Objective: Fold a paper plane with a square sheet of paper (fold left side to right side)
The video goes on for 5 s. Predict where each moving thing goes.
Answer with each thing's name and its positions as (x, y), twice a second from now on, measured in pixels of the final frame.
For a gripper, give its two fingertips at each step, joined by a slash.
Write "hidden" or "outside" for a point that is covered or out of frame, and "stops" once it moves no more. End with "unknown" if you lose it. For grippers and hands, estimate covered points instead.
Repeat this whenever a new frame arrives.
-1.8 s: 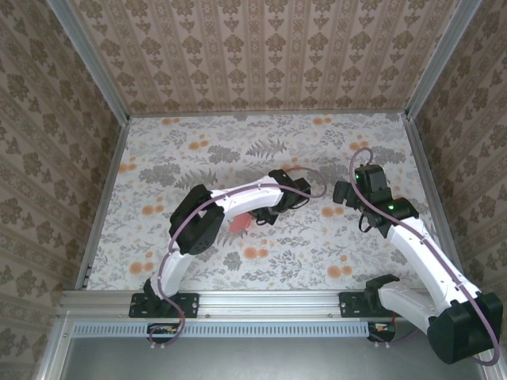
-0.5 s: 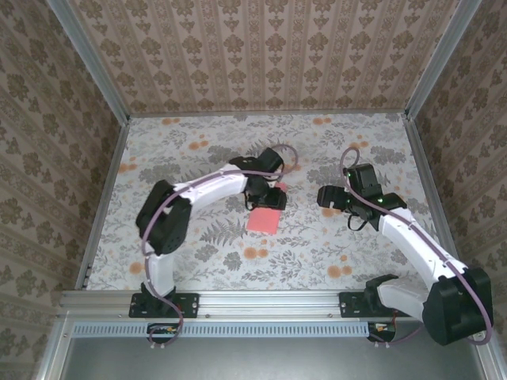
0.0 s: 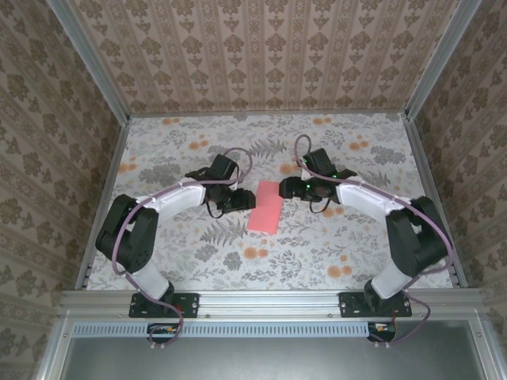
robot's left gripper: (240, 208)/(253, 206) (242, 209)/(254, 207) (240, 211)/(252, 209) (245, 214)/(256, 211) (249, 215)/(255, 213) (251, 216)/(251, 216) (253, 220)/(253, 220) (255, 219)/(255, 219) (256, 219)/(256, 219) (255, 219)/(255, 219) (246, 208)/(249, 206)
robot's right gripper: (283, 191)/(300, 194) (268, 188)/(283, 190) (262, 187)/(276, 190) (262, 187)/(276, 190) (262, 187)/(276, 190) (262, 189)/(278, 190) (268, 210)/(285, 202) (261, 247)/(274, 232) (254, 241)/(263, 229) (258, 232)/(258, 231) (257, 235)/(257, 235)

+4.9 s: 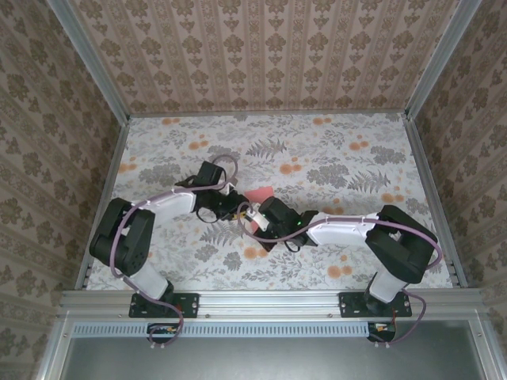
robot's left gripper: (246, 214)/(250, 211) (262, 201)/(263, 201) (266, 209)/(266, 209) stops
robot's right gripper: (257, 234)/(257, 234) (257, 234)/(257, 234) (260, 228)/(260, 228) (270, 223)/(270, 223) (273, 219)/(273, 219) (275, 218)/(275, 217) stops

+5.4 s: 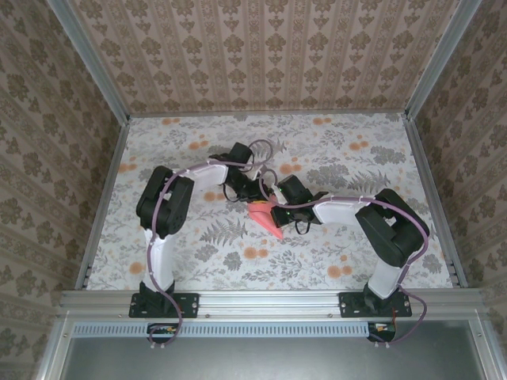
robot's left gripper: (265, 202)/(268, 201) (257, 203)/(258, 203) (266, 212)/(266, 212) (264, 217)/(264, 217) (264, 218)/(264, 218) (263, 218)/(264, 218) (263, 205)/(264, 205) stops

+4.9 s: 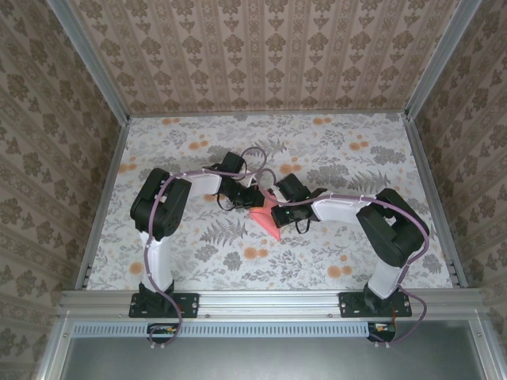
robot's left gripper: (263, 207)/(264, 207) (263, 207)/(264, 207) (263, 207)/(264, 207) (257, 195)/(260, 195) (264, 217)/(264, 217) (264, 219)/(265, 219) stops
robot's right gripper: (275, 217)/(275, 217) (275, 217)/(275, 217) (275, 217)/(275, 217) (275, 218)/(275, 218) (275, 218)/(275, 217) (275, 218)/(275, 218) (275, 217)/(276, 217) (280, 213)/(283, 213) (266, 233)/(266, 233) stops

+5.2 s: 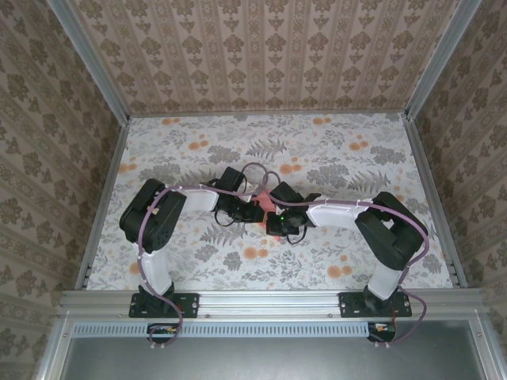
robot's left gripper: (263, 221)/(264, 221) (264, 221)/(264, 221) (264, 222)/(265, 222) (264, 222)/(265, 222) (264, 222)/(265, 222) (261, 209)/(262, 209) (268, 231)/(269, 232) (270, 229)/(270, 229) (268, 229)/(268, 229) (261, 224)/(262, 224) (252, 216)/(252, 216)
robot's right gripper: (270, 232)/(270, 232) (276, 238)/(276, 238) (281, 243)/(281, 243) (281, 235)/(281, 235) (277, 237)/(277, 237) stops

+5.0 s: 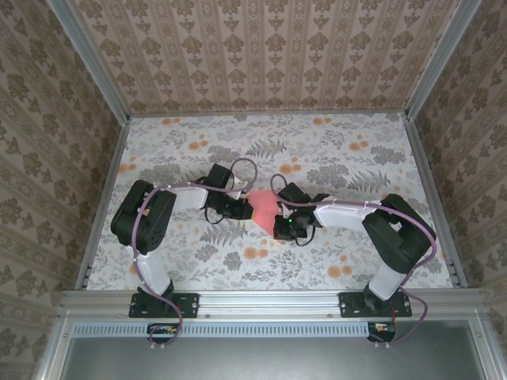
robot's left gripper: (252, 216)/(252, 216) (238, 199)/(245, 199) (236, 214)/(244, 210) (240, 217)/(247, 212) (251, 212)/(258, 208) (259, 205)/(264, 203) (261, 199)/(264, 197) (261, 199)/(264, 197) (252, 193)/(259, 189) (244, 204)/(250, 201) (257, 206)/(263, 203)
robot's right gripper: (277, 238)/(277, 238) (274, 225)/(287, 223) (271, 217)/(283, 214) (278, 213)/(279, 213) (280, 212)/(280, 212) (281, 208)/(291, 206) (273, 226)/(285, 220) (270, 223)/(281, 217) (274, 221)/(276, 220) (271, 223)/(271, 223) (271, 226)/(271, 226)

